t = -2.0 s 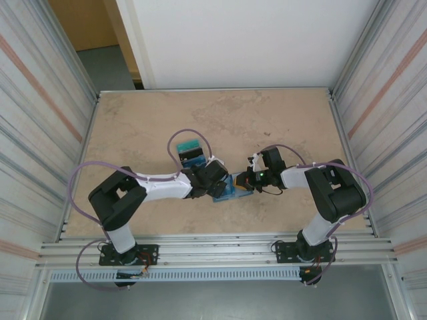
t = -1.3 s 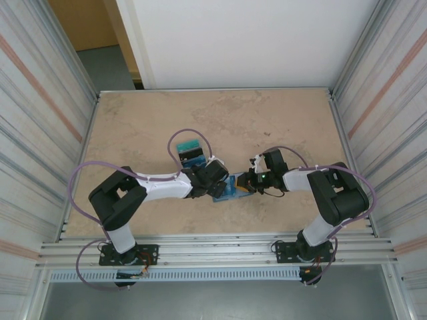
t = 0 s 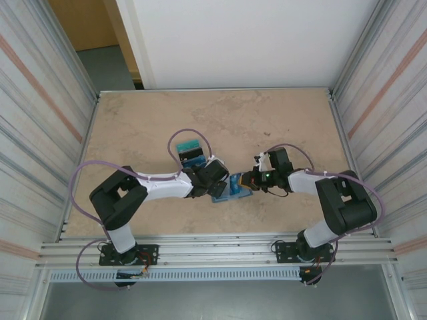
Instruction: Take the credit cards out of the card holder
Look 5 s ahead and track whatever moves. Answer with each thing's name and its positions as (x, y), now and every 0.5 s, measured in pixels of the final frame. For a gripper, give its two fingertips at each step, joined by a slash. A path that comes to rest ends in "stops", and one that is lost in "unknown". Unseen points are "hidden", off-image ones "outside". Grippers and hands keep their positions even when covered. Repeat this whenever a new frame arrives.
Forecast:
blue VIP card: (236, 184) (241, 177) (236, 177) (230, 179) (227, 181) (209, 159) (206, 151) (209, 148) (211, 149) (216, 158) (218, 166)
robot's left gripper: (199, 173)/(219, 183) (198, 165)/(219, 177) (215, 153)/(229, 169) (226, 168)/(229, 178) (227, 178)/(227, 178) (205, 157)/(206, 157) (201, 149)/(201, 149) (204, 147)/(204, 147) (202, 146)/(206, 148) (188, 134)/(200, 145) (217, 155)/(223, 168)
robot's right gripper: (239, 182)/(240, 182) (246, 175)/(246, 175) (239, 174)/(239, 174) (233, 178)/(234, 178) (232, 179)/(234, 176) (238, 168)/(245, 163) (222, 159)/(226, 156) (216, 151)/(217, 149) (217, 153)/(217, 153) (225, 162)/(225, 162) (225, 170)/(225, 170)

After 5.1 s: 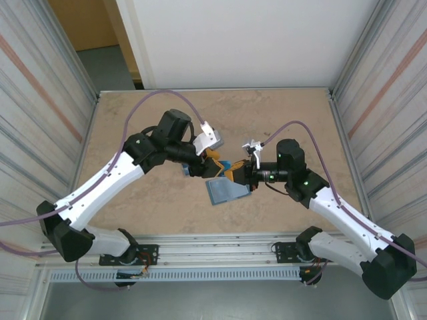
blue VIP card: (219, 168) (208, 162) (197, 155) (197, 158) (196, 160) (195, 162) stops
robot's left gripper: (219, 158)/(223, 168) (221, 166)/(222, 167) (199, 152)/(199, 153) (198, 153)/(198, 153) (199, 155)/(199, 156) (198, 156)/(199, 158) (196, 150)/(199, 158) (171, 135)/(190, 152) (150, 145)/(174, 151) (143, 151)/(168, 153) (145, 152)/(169, 154)
robot's right gripper: (226, 171)/(226, 171) (225, 177)/(229, 168) (230, 171)/(242, 158) (237, 159)/(254, 150) (237, 158)/(254, 151) (238, 158)/(255, 152) (240, 158)/(257, 153) (229, 175)/(243, 171) (216, 190)/(228, 185) (213, 195)/(224, 189) (214, 198)/(227, 191)

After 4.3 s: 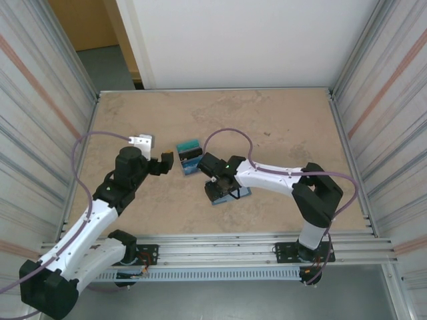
robot's left gripper: (143, 148)/(168, 151) (144, 152)/(169, 154) (145, 153)/(170, 154) (147, 152)/(171, 155) (147, 151)/(171, 154) (153, 152)/(177, 156) (170, 161)/(193, 169) (186, 173)/(207, 183) (191, 177)/(211, 187) stops
robot's right gripper: (213, 193)/(224, 188) (214, 197)/(227, 190) (214, 197)/(225, 191) (216, 194)/(224, 190) (221, 187)/(230, 184) (235, 186)/(243, 184) (244, 186)/(250, 185) (241, 177)/(246, 177) (230, 180)/(234, 181) (226, 186)/(230, 187) (226, 188)/(229, 188)

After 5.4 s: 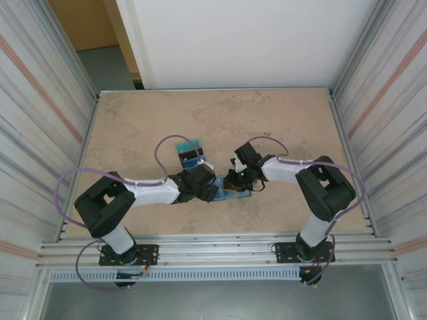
blue VIP card: (220, 188) (221, 187) (224, 184) (226, 183) (227, 184) (227, 184) (226, 184) (229, 182) (234, 178) (234, 177) (226, 178)
robot's left gripper: (192, 178)/(212, 188) (192, 178)/(212, 188) (192, 178)/(212, 188) (192, 178)/(212, 188) (194, 172)/(215, 183) (199, 172)/(219, 184) (200, 171)/(219, 184) (200, 171)/(219, 184) (199, 169)/(218, 182) (202, 152)/(220, 168) (214, 157)/(220, 172)
robot's right gripper: (224, 188)/(227, 188) (225, 185)/(226, 186) (228, 182)/(229, 183) (233, 181)/(233, 182) (233, 183)/(233, 183) (234, 184)/(234, 184) (233, 182)/(235, 184) (230, 183)/(231, 184) (240, 179)/(241, 179) (236, 176)/(236, 176) (230, 179)/(230, 179)

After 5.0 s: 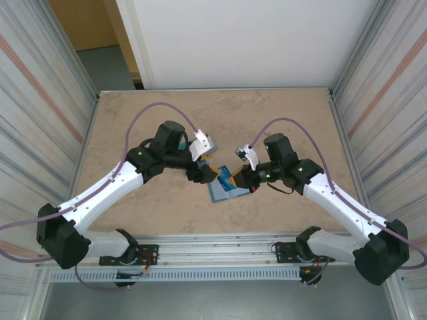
blue VIP card: (226, 178) (223, 182) (219, 176) (215, 160) (215, 150) (215, 150) (213, 162) (212, 170) (208, 172) (197, 161) (194, 156)
robot's left gripper: (213, 157)/(220, 172) (220, 177)/(220, 178) (218, 176)/(218, 176) (206, 156)/(206, 156) (207, 149)/(207, 149) (205, 147)/(207, 149) (196, 133)/(204, 145) (212, 160)/(215, 167) (213, 167)/(213, 167) (194, 152)/(194, 152) (198, 152)/(198, 152)
robot's right gripper: (230, 179)/(230, 179) (227, 183)/(227, 183) (229, 177)/(234, 169) (228, 165)/(233, 160) (221, 157)/(224, 152) (222, 153)/(222, 153) (222, 162)/(223, 162) (219, 172)/(219, 172) (219, 177)/(221, 170) (232, 168)/(245, 155) (246, 157)/(266, 153)

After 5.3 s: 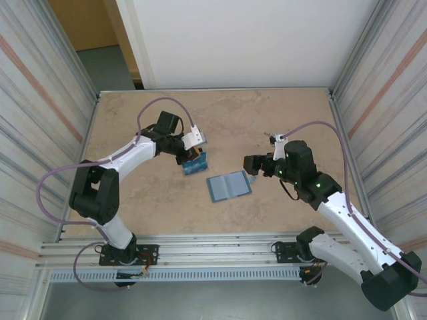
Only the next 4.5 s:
robot's left gripper: (199, 153)/(199, 154) (199, 158)/(199, 158) (199, 155)/(200, 158) (192, 139)/(198, 150) (154, 140)/(177, 151) (132, 154)/(157, 157) (131, 150)/(155, 151) (126, 144)/(150, 145) (131, 150)/(154, 152) (129, 146)/(151, 147)
robot's right gripper: (246, 157)/(268, 154) (247, 157)/(268, 155) (246, 157)/(268, 155) (250, 155)/(272, 154) (266, 149)/(292, 151) (282, 156)/(308, 160) (297, 156)/(322, 163) (298, 154)/(322, 162) (297, 154)/(321, 161) (296, 155)/(319, 161)

